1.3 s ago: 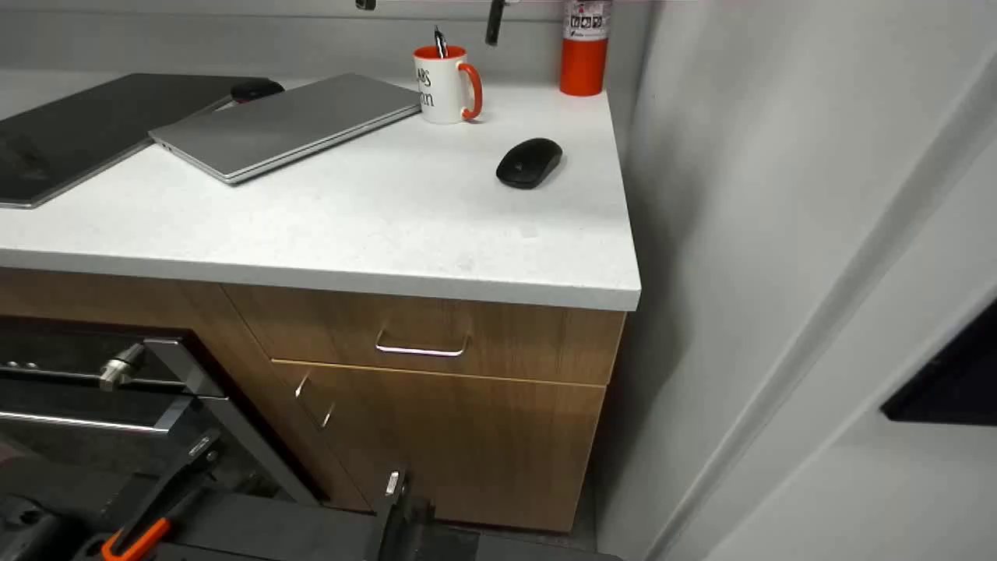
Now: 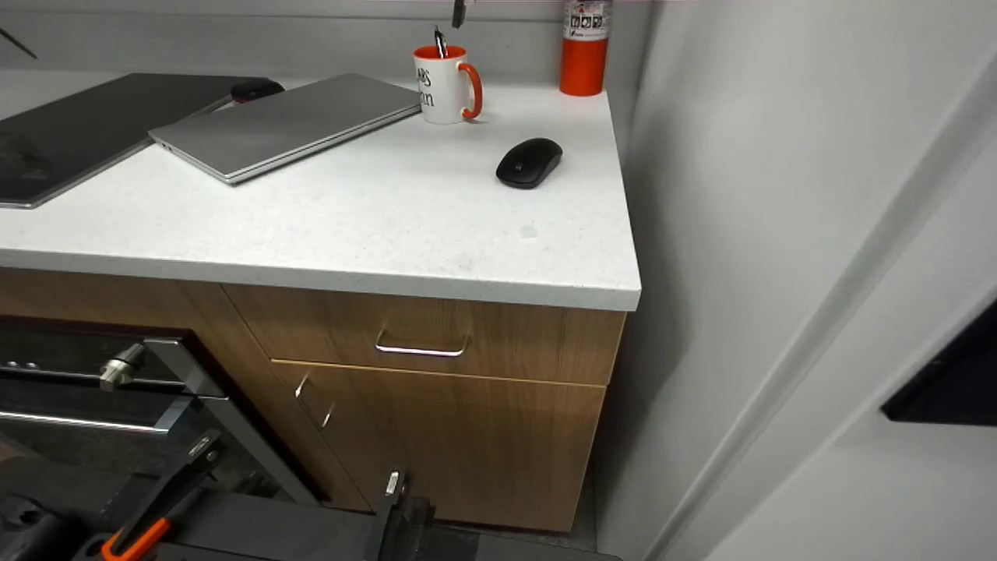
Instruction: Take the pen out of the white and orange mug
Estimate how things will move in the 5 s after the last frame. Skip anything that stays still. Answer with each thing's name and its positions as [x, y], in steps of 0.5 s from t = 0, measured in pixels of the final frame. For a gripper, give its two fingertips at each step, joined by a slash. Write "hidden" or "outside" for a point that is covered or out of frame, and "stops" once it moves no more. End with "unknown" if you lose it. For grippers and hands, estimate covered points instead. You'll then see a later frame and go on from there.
gripper: [457, 22]/outside [482, 22]/[414, 3] [490, 33]/[430, 26] [488, 29]/[429, 22] [464, 22]/[405, 15] [457, 33]/[402, 28] [451, 29]/[413, 25] [445, 28]/[438, 27] [448, 23]/[445, 22] outside [433, 0]/[429, 0]

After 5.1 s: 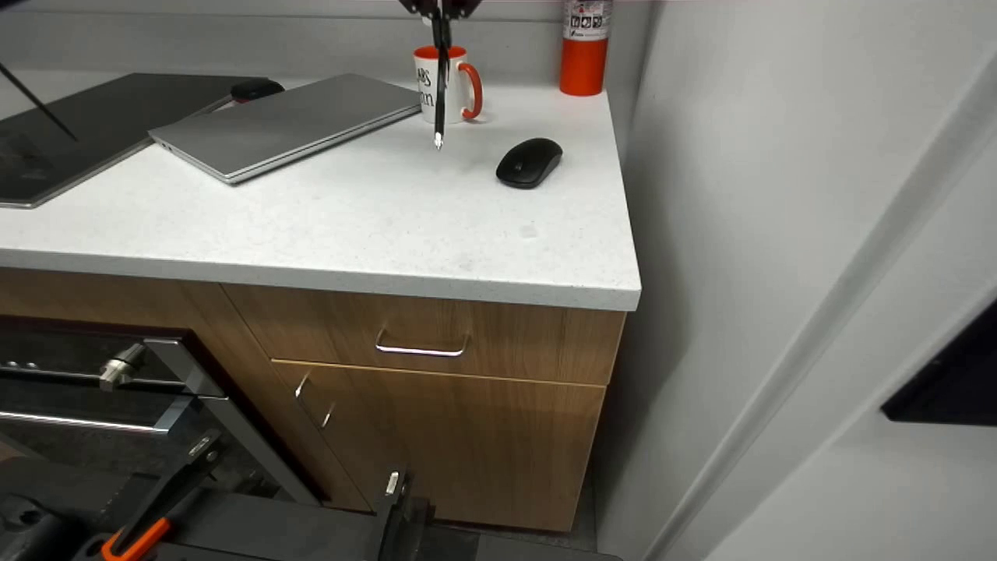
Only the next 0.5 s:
black pen: [441, 94] [434, 161]
gripper: [446, 44]/[442, 44] [451, 119]/[440, 118]

